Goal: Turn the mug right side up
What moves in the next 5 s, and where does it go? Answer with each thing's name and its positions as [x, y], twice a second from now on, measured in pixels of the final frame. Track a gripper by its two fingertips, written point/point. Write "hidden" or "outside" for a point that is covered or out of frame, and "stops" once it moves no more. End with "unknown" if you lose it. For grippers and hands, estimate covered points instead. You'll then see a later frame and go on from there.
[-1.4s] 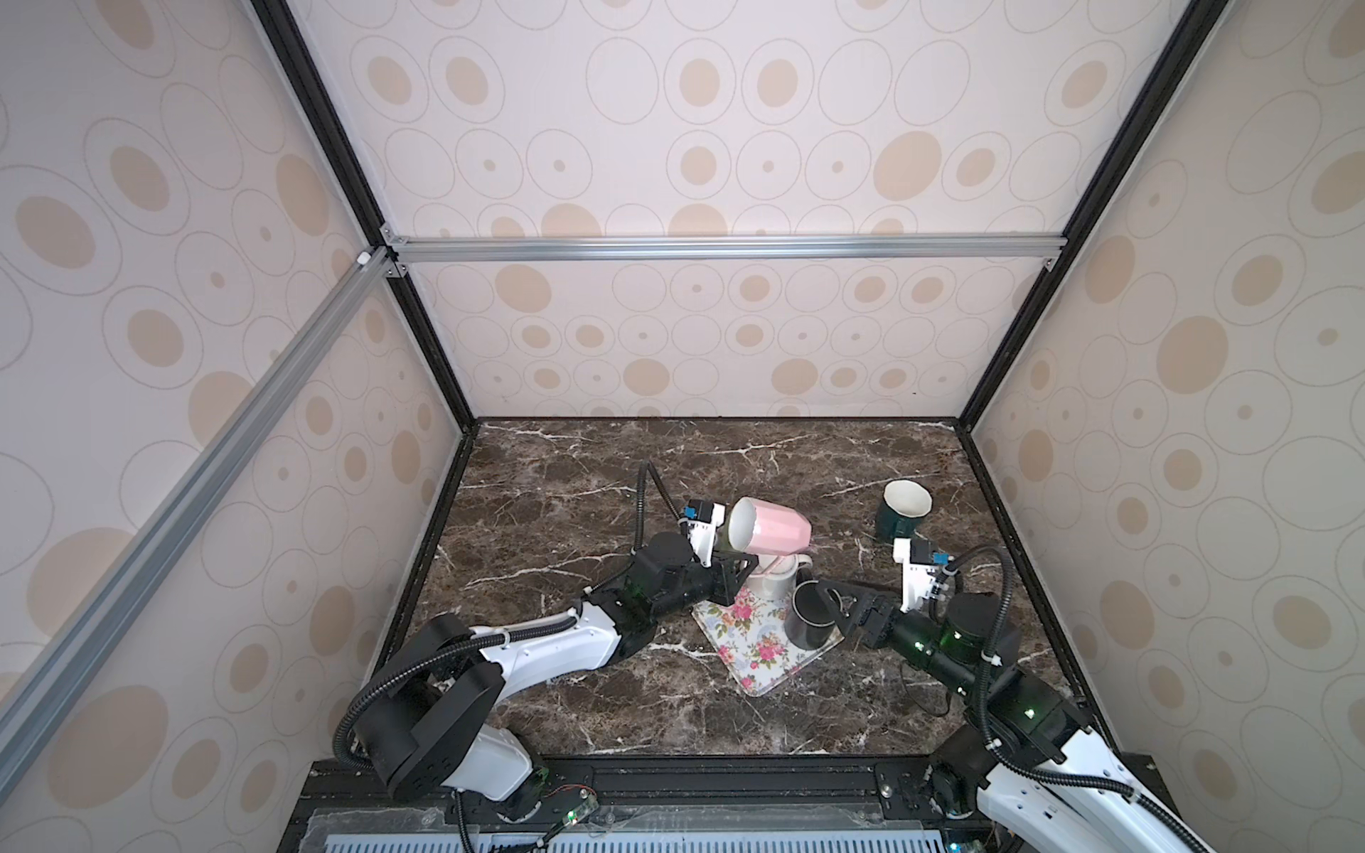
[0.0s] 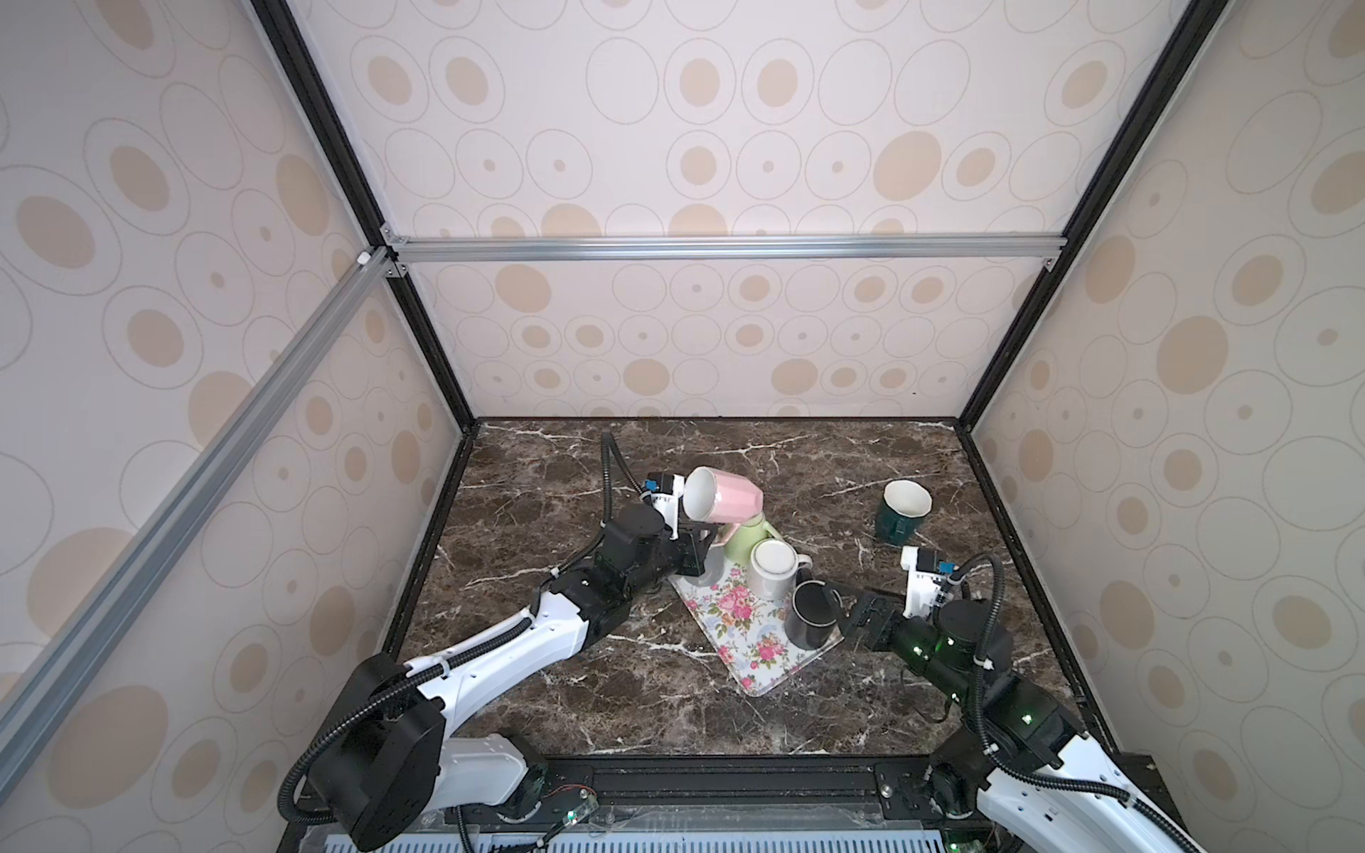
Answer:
pink mug: [725, 499] [696, 490] [659, 486] [626, 483] [604, 478] [595, 469] stops
robot's left gripper: [705, 526]/[713, 527] [681, 517]/[688, 517] [645, 513]/[652, 512] [617, 515]/[625, 514] [600, 505]/[608, 503] [591, 495]/[599, 494] [579, 497]/[610, 493] [575, 493]/[622, 485] [578, 491]/[628, 484] [641, 536]/[693, 545] [657, 552]/[706, 564]
robot's right gripper: [827, 585]/[863, 591] [834, 587]/[871, 594] [835, 593]/[874, 601] [834, 598]/[874, 605] [834, 603]/[877, 610] [825, 604]/[870, 610] [825, 607]/[873, 612] [822, 608]/[871, 613] [818, 603]/[867, 609] [818, 596]/[868, 602] [822, 611]/[871, 622]

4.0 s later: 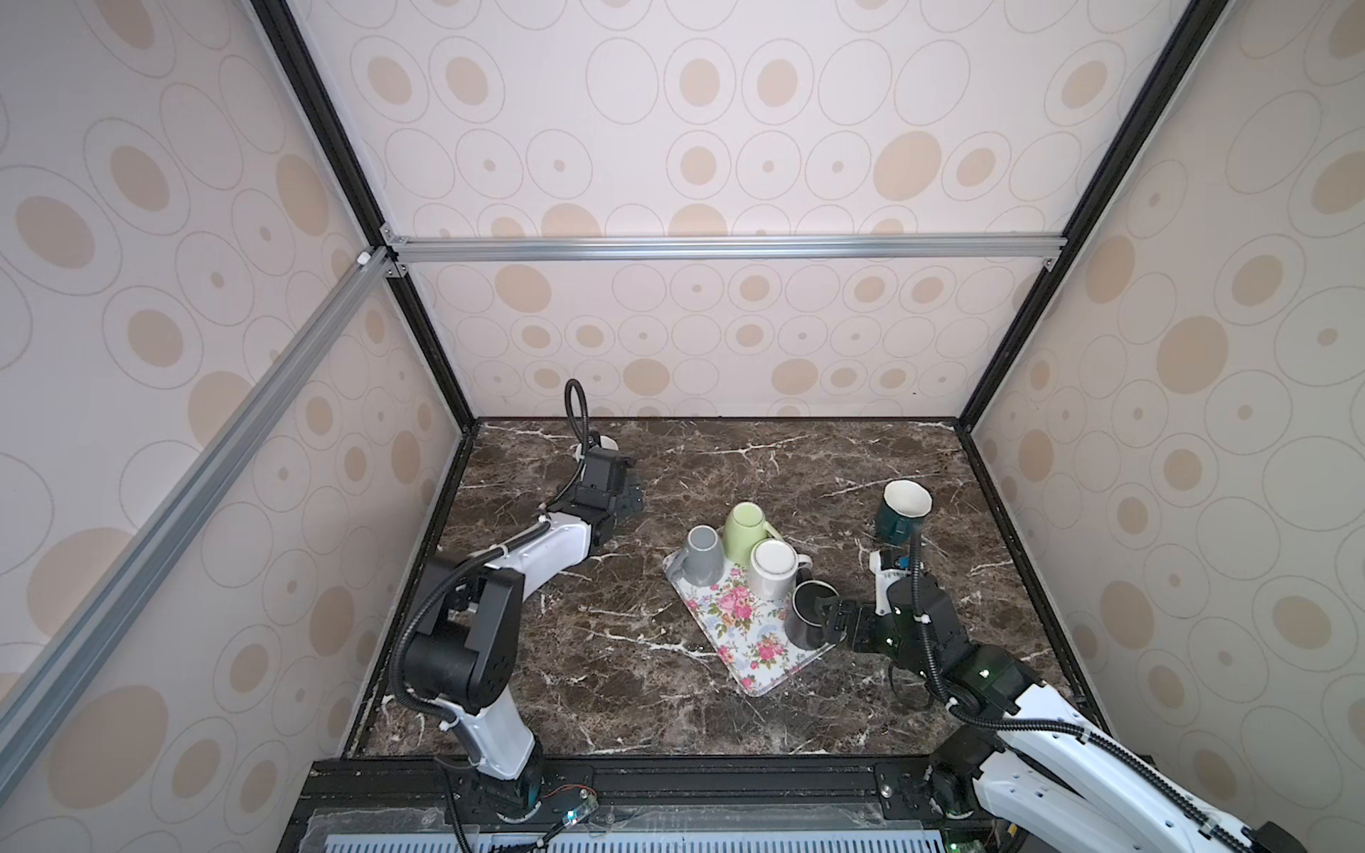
robot's left gripper: [578, 491]/[628, 484] [641, 536]/[693, 544] [657, 552]/[706, 564] [670, 555]/[715, 569] [680, 565]/[723, 580] [671, 562]/[714, 574] [672, 560]/[698, 565] [680, 561]/[698, 565] [692, 564]/[706, 569] stops
robot's right gripper: [818, 603]/[867, 609] [818, 596]/[868, 602] [822, 611]/[871, 622] [820, 605]/[868, 616] [816, 599]/[865, 610] [816, 595]/[865, 608] [824, 598]/[871, 611] [831, 609]/[878, 622] [836, 616]/[884, 627] [845, 625]/[893, 637] [846, 627]/[894, 638]

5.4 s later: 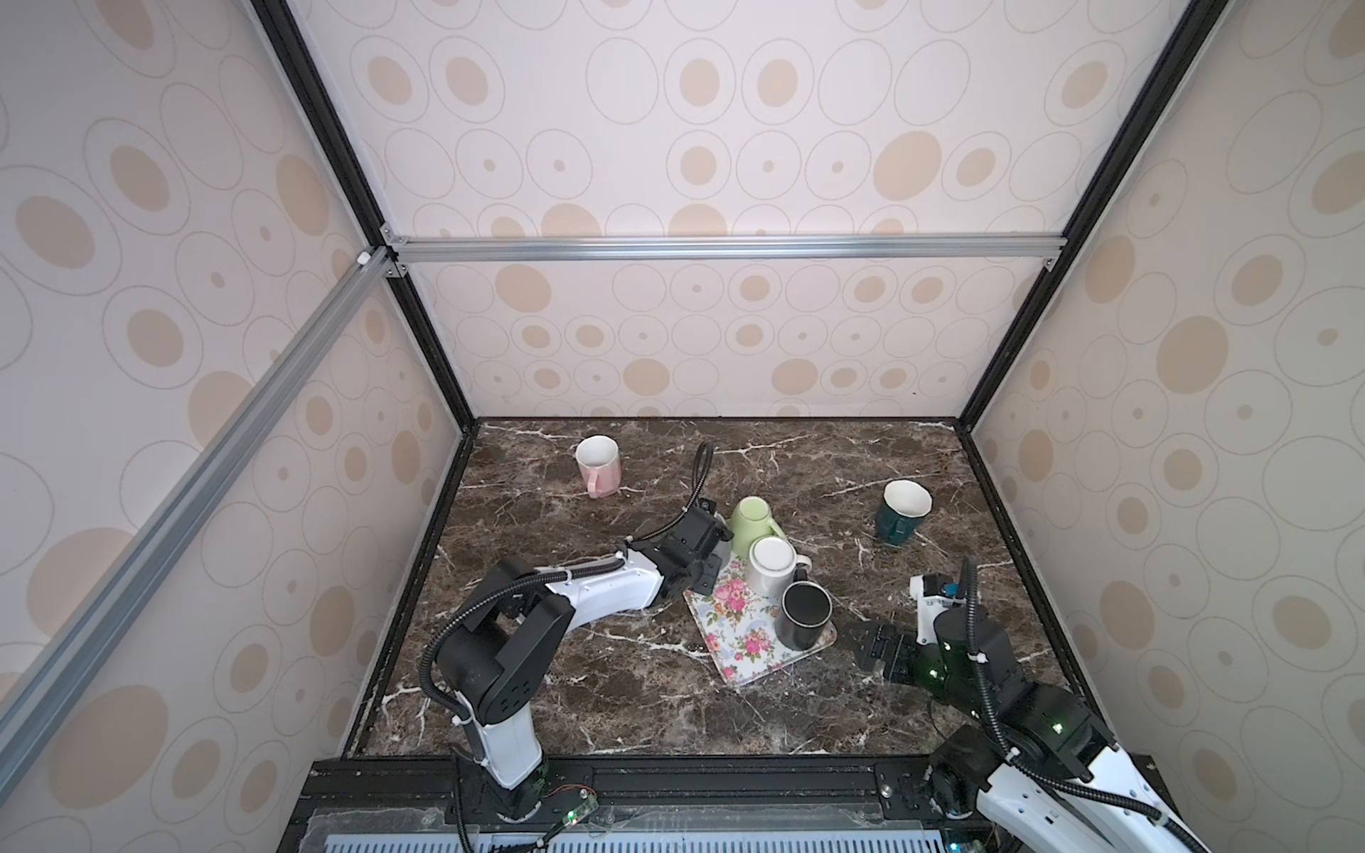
grey mug: [714, 542] [714, 542] [713, 537] [714, 527] [725, 516] [742, 508] [759, 506] [768, 508] [773, 508] stops
robot's left gripper: [693, 562]/[701, 564] [695, 564]/[703, 566] [693, 557]/[701, 559] [694, 546]/[702, 548] [706, 545]/[714, 547] [729, 528]/[736, 531] [743, 532]/[749, 535] [754, 532]/[759, 535] [763, 538]/[767, 540] stops
robot's right gripper: [847, 628]/[895, 639] [847, 631]/[895, 643] [849, 634]/[897, 645] [847, 634]/[893, 645] [839, 628]/[881, 641] [815, 605]/[851, 619] [801, 579]/[833, 591] [787, 573]/[812, 579] [787, 562]/[805, 564] [779, 557]/[793, 558] [773, 551]/[786, 552]

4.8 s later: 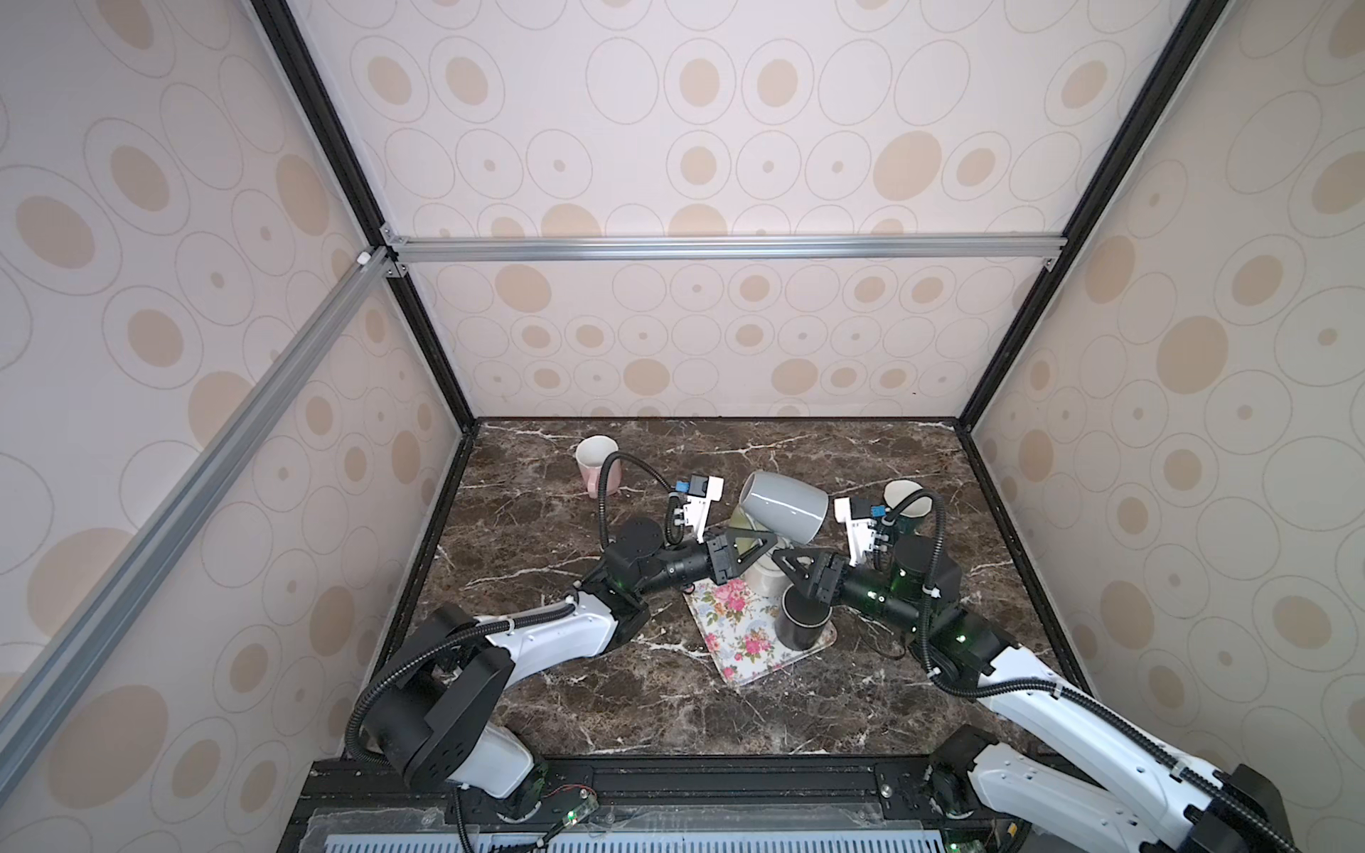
robot's left gripper: [772, 537]/[775, 538] [773, 539]/[776, 540] [772, 537]/[775, 538] [770, 535]/[773, 536] [771, 535]/[774, 536] [774, 536]/[777, 537] [775, 536]/[778, 537] [777, 541]/[785, 542] [779, 548]/[795, 553] stops

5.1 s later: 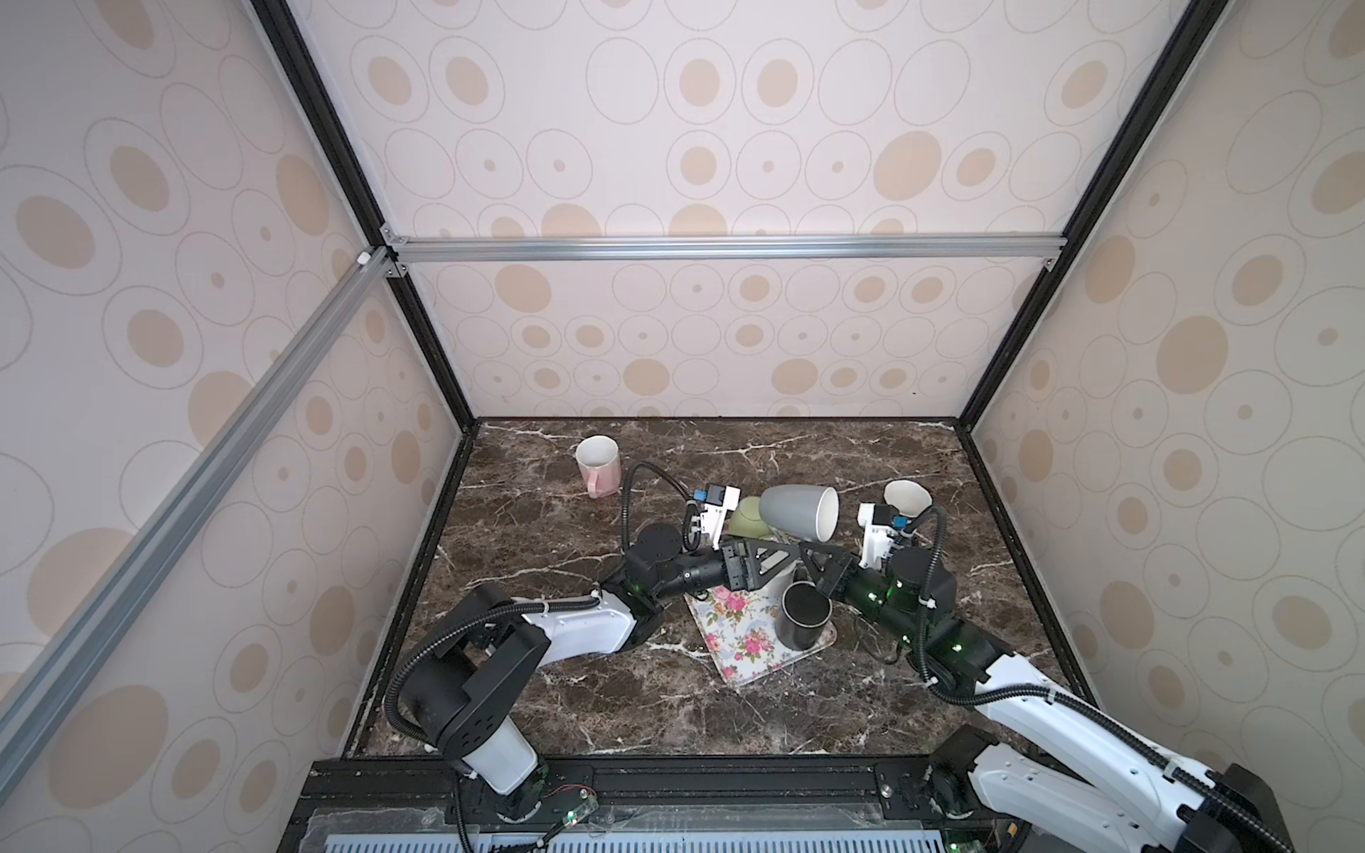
grey mug: [800, 514] [818, 520] [840, 521] [856, 523] [852, 524] [847, 519] stops
robot's left gripper: [778, 548]/[798, 553] [775, 550]/[797, 556] [755, 536]/[788, 547] [731, 535]/[773, 547] [700, 535]/[746, 549] [673, 550]/[721, 565] [663, 551]/[713, 565] stops
robot's right gripper: [800, 545]/[804, 547] [817, 552]/[823, 555] [840, 551]/[847, 553] [854, 554]/[863, 556] [847, 552]/[856, 554] [841, 528]/[850, 529] [834, 532]/[843, 533] [834, 532]/[843, 533] [836, 530]/[844, 531] [840, 533]/[849, 534] [832, 529]/[855, 533]

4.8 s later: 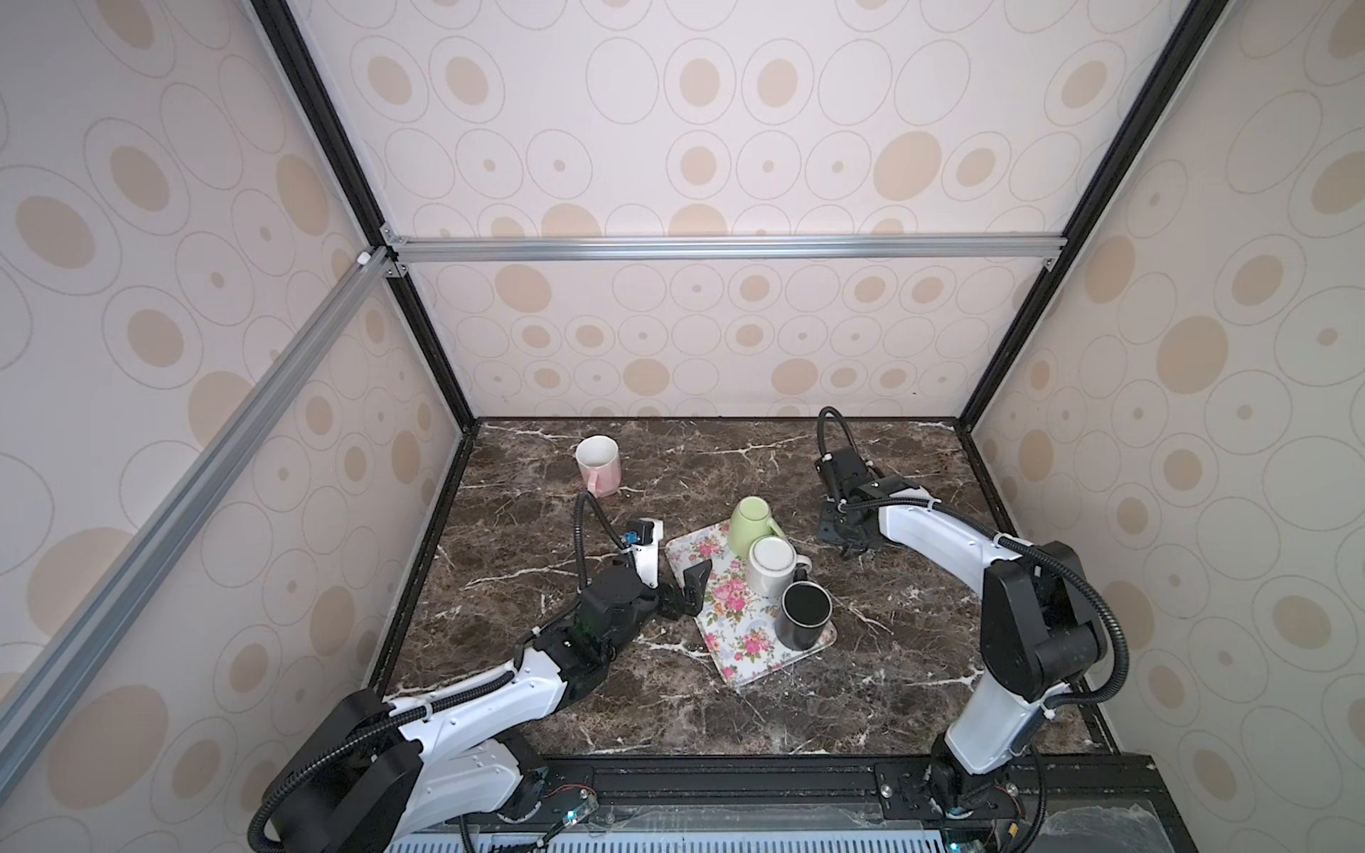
robot's right gripper: [839, 532]/[849, 534] [825, 527]/[857, 533] [824, 509]/[858, 517] [808, 509]/[844, 514] [790, 530]/[825, 530] [811, 572]/[847, 571] [780, 538]/[814, 536] [777, 536]/[806, 531] [769, 544]/[795, 538] [761, 533]/[786, 527] [749, 526]/[774, 521]

